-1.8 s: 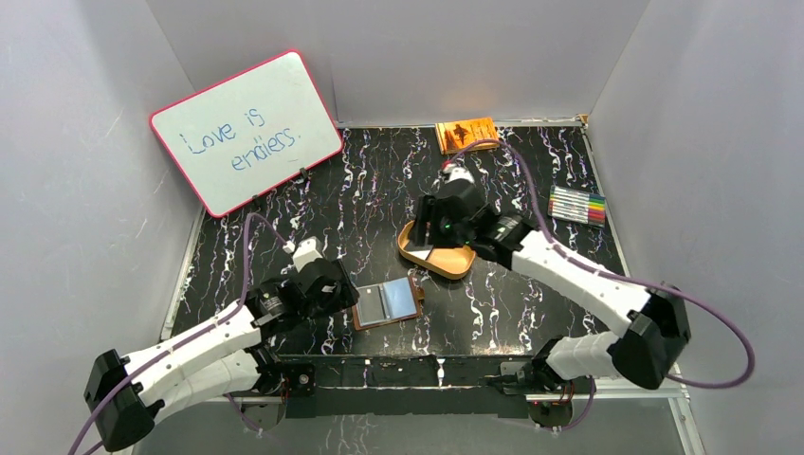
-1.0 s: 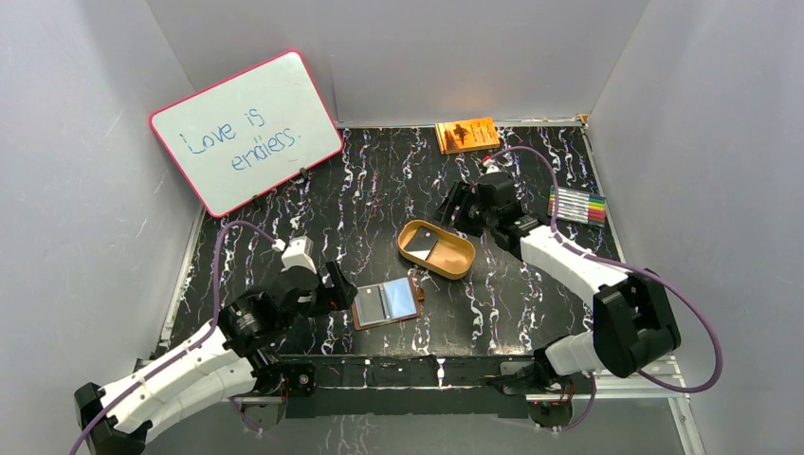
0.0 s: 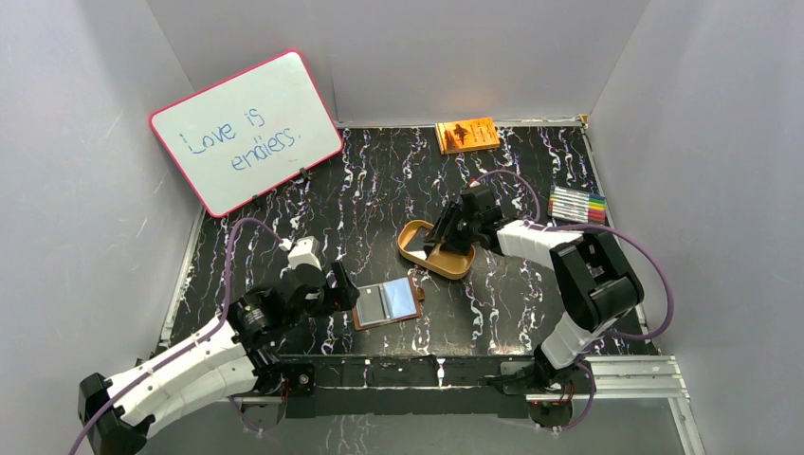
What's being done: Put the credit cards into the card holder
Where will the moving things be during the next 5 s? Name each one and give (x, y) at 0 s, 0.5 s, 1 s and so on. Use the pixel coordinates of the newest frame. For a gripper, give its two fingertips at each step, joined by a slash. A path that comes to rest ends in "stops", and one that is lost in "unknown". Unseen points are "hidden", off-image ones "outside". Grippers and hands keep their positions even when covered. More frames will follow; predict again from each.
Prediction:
black credit card: (423, 241) (424, 244) (425, 246) (426, 246) (430, 243) (429, 251) (428, 263) (424, 293) (430, 309) (435, 321) (437, 315)
robot's left gripper: (330, 296)/(358, 292) (330, 297)/(358, 293) (330, 297)/(358, 293) (330, 297)/(358, 293) (330, 294)/(358, 290) (330, 294)/(358, 288) (332, 300)/(359, 293) (334, 314)/(361, 305) (352, 300)/(378, 297) (362, 292)/(384, 291) (373, 283)/(402, 285)
robot's right gripper: (426, 238)/(441, 247) (428, 243)/(436, 248) (432, 246)/(435, 248) (437, 243)/(437, 243) (445, 234)/(445, 234) (439, 242)/(439, 242) (433, 273)/(433, 273) (430, 289)/(430, 289) (442, 300)/(442, 300) (445, 321)/(445, 321) (446, 308)/(446, 308)

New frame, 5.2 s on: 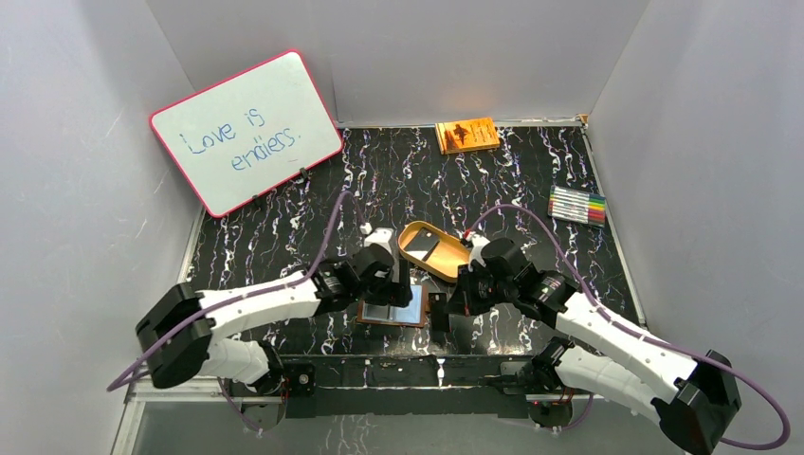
black credit card: (438, 312) (435, 328) (432, 328) (431, 329) (430, 330) (429, 332) (426, 335) stops
robot's left gripper: (383, 290)/(410, 294) (391, 292)/(418, 297) (392, 287)/(415, 291) (371, 290)/(393, 292) (370, 291)/(392, 292) (368, 293)/(390, 294) (368, 293)/(390, 295) (368, 293)/(392, 295) (374, 294)/(400, 298) stops
robot's right gripper: (446, 309)/(446, 309) (442, 323)/(442, 323) (440, 322)/(440, 322) (437, 326)/(437, 326) (437, 328)/(437, 328) (436, 326)/(436, 326) (435, 326)/(435, 326) (434, 332)/(434, 332) (430, 331)/(430, 331) stops

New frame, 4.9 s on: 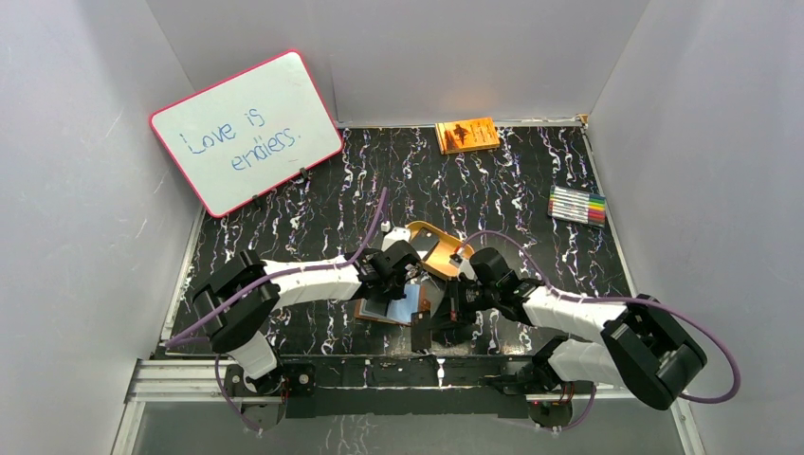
black credit card: (421, 332) (421, 329) (419, 327) (413, 322) (404, 315) (389, 310) (382, 310) (389, 299) (394, 297) (392, 301) (389, 301)
robot's left gripper: (398, 291)/(400, 292) (398, 292)/(398, 292) (397, 291)/(400, 291) (384, 291)/(400, 294) (362, 282)/(383, 283) (342, 291)/(363, 287) (345, 297)/(365, 294) (339, 293)/(358, 288) (325, 312)/(339, 307) (328, 310)/(341, 305) (334, 307)/(346, 302)
robot's right gripper: (429, 325)/(429, 325) (431, 321)/(431, 321) (426, 321)/(426, 321) (419, 314)/(419, 314) (411, 303)/(411, 303) (394, 301)/(394, 301) (387, 302)/(387, 302) (401, 284)/(401, 284) (401, 294)/(401, 294) stops

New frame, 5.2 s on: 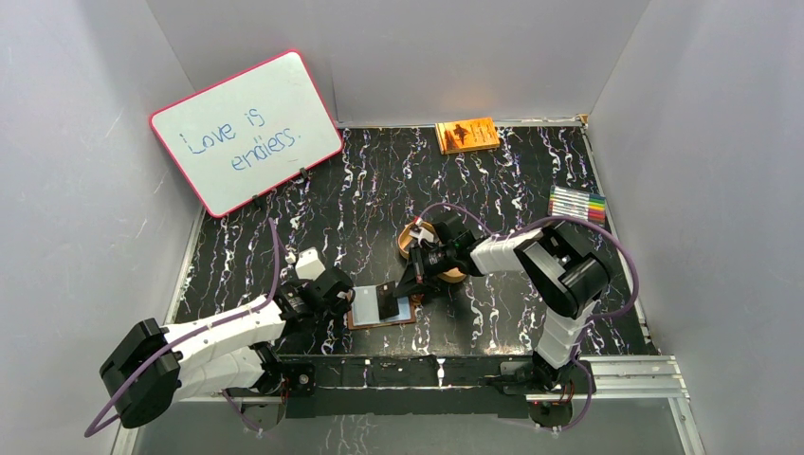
black credit card: (387, 300) (383, 300) (379, 301) (373, 302) (369, 303) (367, 305) (363, 308) (362, 308) (362, 308) hidden hidden
robot's left gripper: (334, 307)/(346, 302) (336, 307)/(349, 302) (338, 306)/(349, 301) (345, 304)/(354, 300) (349, 304)/(357, 300) (346, 307)/(355, 302) (335, 308)/(348, 302) (329, 309)/(345, 301) (327, 321)/(343, 313) (338, 313)/(356, 307) (352, 304)/(383, 300)
robot's right gripper: (395, 295)/(395, 295) (390, 296)/(390, 296) (387, 296)/(387, 296) (380, 298)/(380, 298) (378, 299)/(379, 300) (374, 292)/(384, 295) (380, 282)/(400, 281) (396, 292)/(422, 287) (412, 291)/(417, 289) (425, 294)/(425, 294) (421, 294)/(421, 294)

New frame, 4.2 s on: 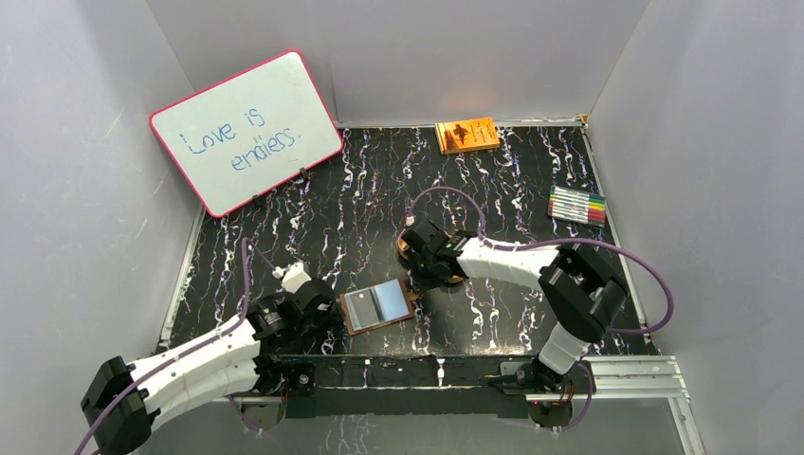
brown leather card holder: (378, 307) (382, 308) (386, 310) stops
robot's left gripper: (330, 323)/(345, 315) (339, 308)/(362, 301) (356, 305)/(388, 303) (366, 306)/(398, 306) (370, 305)/(399, 305) (365, 305)/(396, 303) (356, 289)/(388, 285) (341, 308)/(373, 301) (337, 321)/(367, 312) (354, 318)/(381, 309) (342, 319)/(365, 311)
robot's right gripper: (415, 289)/(416, 289) (426, 297)/(426, 297) (420, 293)/(420, 293) (412, 290)/(413, 290) (414, 289)/(414, 289) (417, 290)/(417, 290) (425, 291)/(425, 291) (430, 298)/(430, 298) (429, 299)/(429, 299) (427, 304)/(427, 304) (423, 297)/(423, 297)

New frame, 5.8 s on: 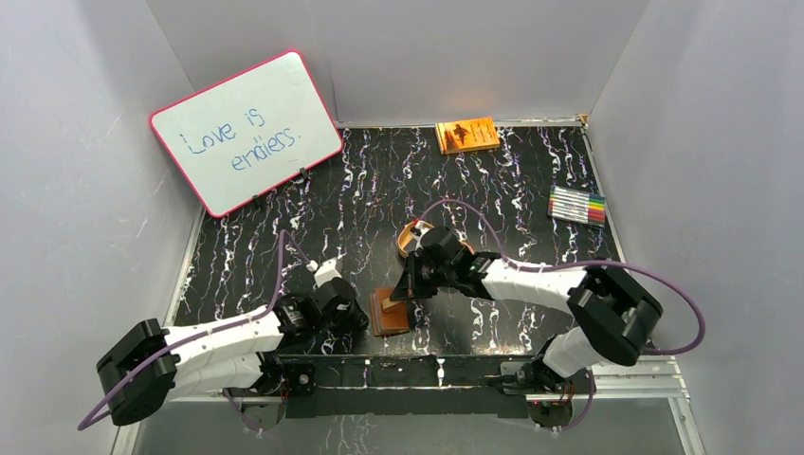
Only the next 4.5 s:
robot's left gripper: (365, 319)/(367, 318) (355, 314)/(373, 310) (367, 320)/(385, 318) (371, 318)/(382, 316) (373, 317)/(380, 315) (372, 318)/(377, 316) (371, 319)/(375, 317) stops
robot's right gripper: (393, 297)/(393, 297) (381, 300)/(381, 300) (381, 300)/(381, 300) (378, 299)/(383, 300) (386, 288)/(398, 289) (410, 311)/(424, 313) (398, 313)/(412, 317) (388, 320)/(401, 325) (382, 321)/(392, 326) (379, 322)/(386, 326)

